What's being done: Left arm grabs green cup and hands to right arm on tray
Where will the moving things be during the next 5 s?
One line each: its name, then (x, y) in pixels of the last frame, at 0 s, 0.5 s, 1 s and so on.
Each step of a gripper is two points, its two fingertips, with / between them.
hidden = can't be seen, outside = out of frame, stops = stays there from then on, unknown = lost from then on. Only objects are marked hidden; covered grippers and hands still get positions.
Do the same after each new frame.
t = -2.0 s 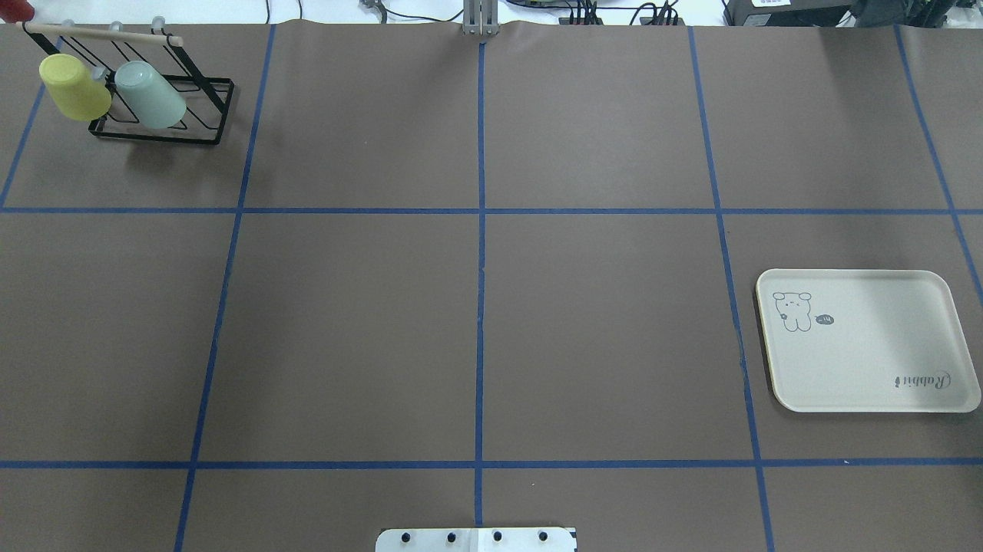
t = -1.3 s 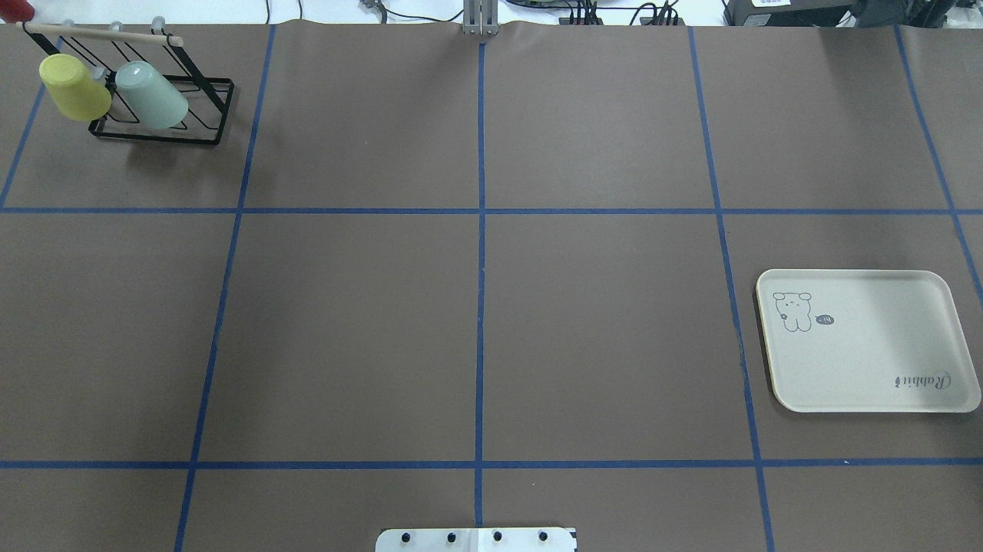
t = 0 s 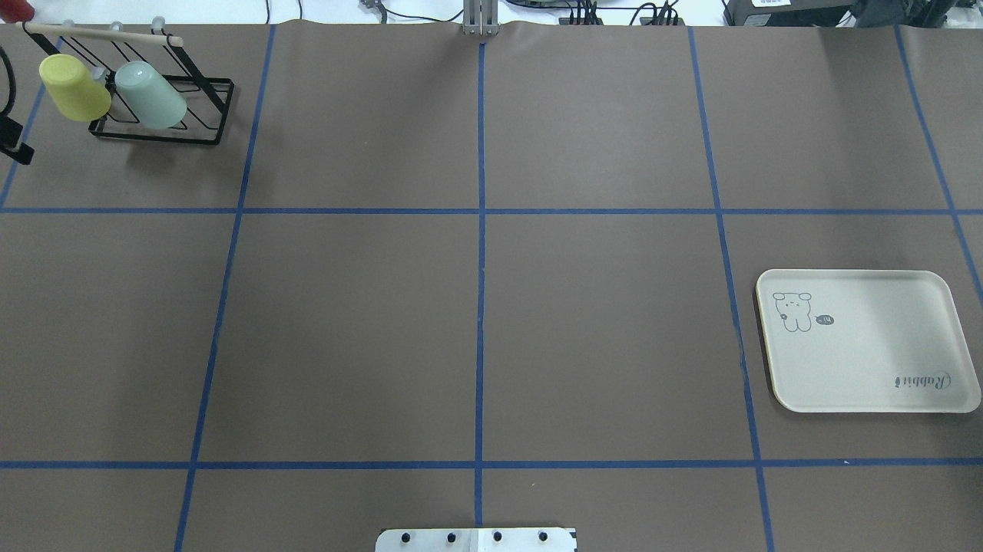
pale green cup: (150, 94) (150, 94) (150, 94) (150, 94) (150, 94) (151, 94) (152, 95) (151, 95) (147, 85) (143, 63) (125, 53)
robot's left gripper: outside/(29, 158) (49, 110)/(112, 116) (99, 106)/(157, 110) (109, 110)/(167, 108) (110, 101)/(169, 98) (111, 99)/(171, 96) (117, 92)/(176, 89) (116, 91)/(172, 87) (128, 85)/(170, 81) (113, 52)/(155, 47) (92, 44)/(137, 38)

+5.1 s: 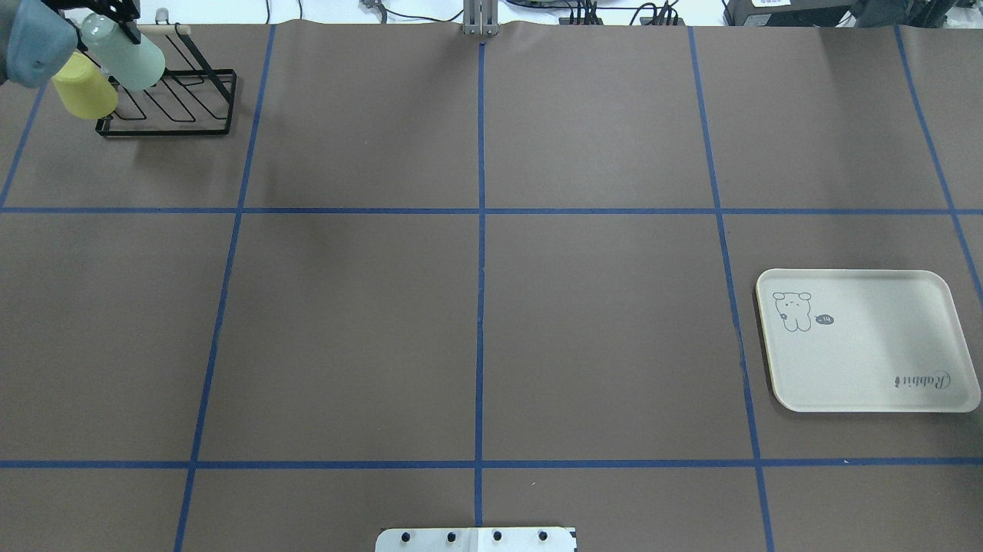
pale green cup: (123, 52) (128, 60) (186, 60) (315, 76) (401, 66) (424, 40) (420, 40) (418, 72) (385, 105) (395, 137) (422, 157)
robot's left gripper: (88, 47)/(134, 41) (87, 54)/(136, 45) (167, 64)/(211, 42) (282, 90)/(320, 55) (372, 84)/(403, 37) (401, 73)/(413, 11) (400, 84)/(403, 15) (403, 111)/(402, 38) (362, 146)/(353, 75) (383, 181)/(369, 107) (408, 201)/(394, 127)
robot's right gripper: outside (979, 209)/outside (905, 171)/(959, 168) (801, 133)/(854, 140) (710, 128)/(759, 150) (665, 115)/(710, 148) (617, 103)/(656, 153) (554, 105)/(580, 172) (513, 139)/(527, 211) (508, 156)/(518, 228) (496, 172)/(506, 242)

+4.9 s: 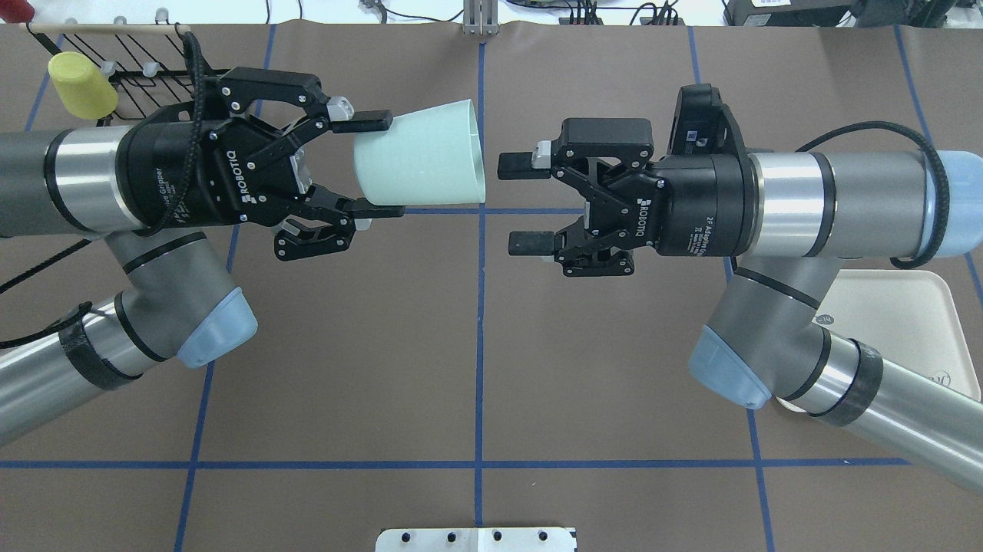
pale green cup: (419, 156) (434, 159) (441, 160) (447, 164) (453, 177) (465, 182) (519, 190) (606, 214) (700, 242) (782, 267) (836, 286)
robot's left gripper: (406, 201)/(392, 126) (420, 207)/(406, 132) (432, 207)/(416, 132) (435, 208)/(419, 133) (436, 209)/(420, 133) (423, 225)/(397, 117) (409, 202)/(383, 93) (369, 161)/(368, 61) (298, 134)/(325, 53) (279, 125)/(315, 52) (254, 104)/(294, 32)
robot's right gripper: (497, 171)/(507, 241) (492, 180)/(501, 247) (487, 188)/(492, 236) (488, 192)/(491, 226) (493, 207)/(494, 220) (505, 217)/(505, 219) (548, 224)/(547, 226) (612, 250)/(612, 251) (689, 265)/(690, 265) (820, 274)/(821, 275) (892, 292)/(893, 292)

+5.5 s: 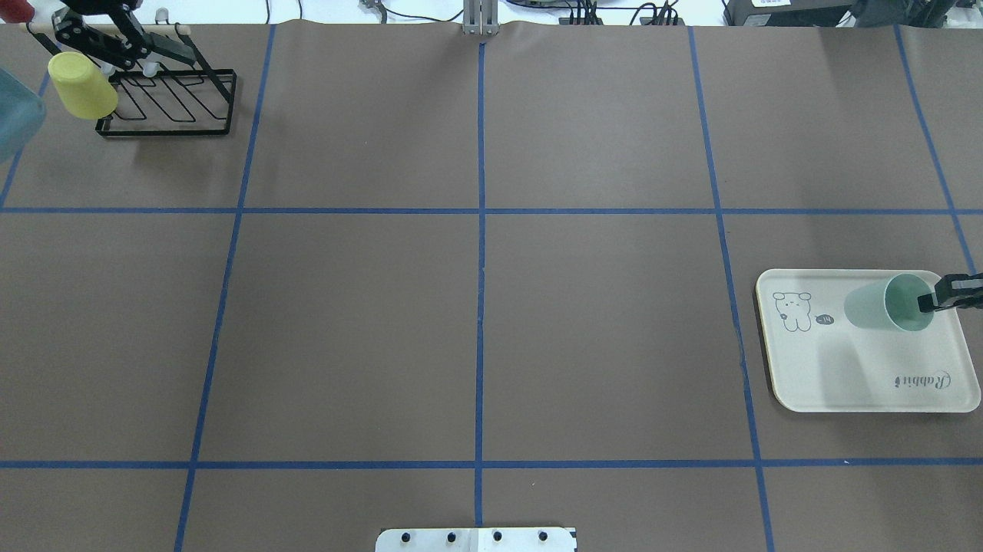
robot's left gripper: (195, 54)/outside (155, 49)/outside (152, 49)/outside (151, 48)/outside (150, 46)/outside (125, 46)/outside (38, 40)/(91, 3) outside outside outside outside
robot's right gripper: (920, 304)/(921, 304) (943, 310)/(945, 310) (937, 297)/(939, 297) (925, 306)/(927, 306) (916, 308)/(922, 308) (906, 287)/(946, 284) (981, 212)/outside outside outside outside outside

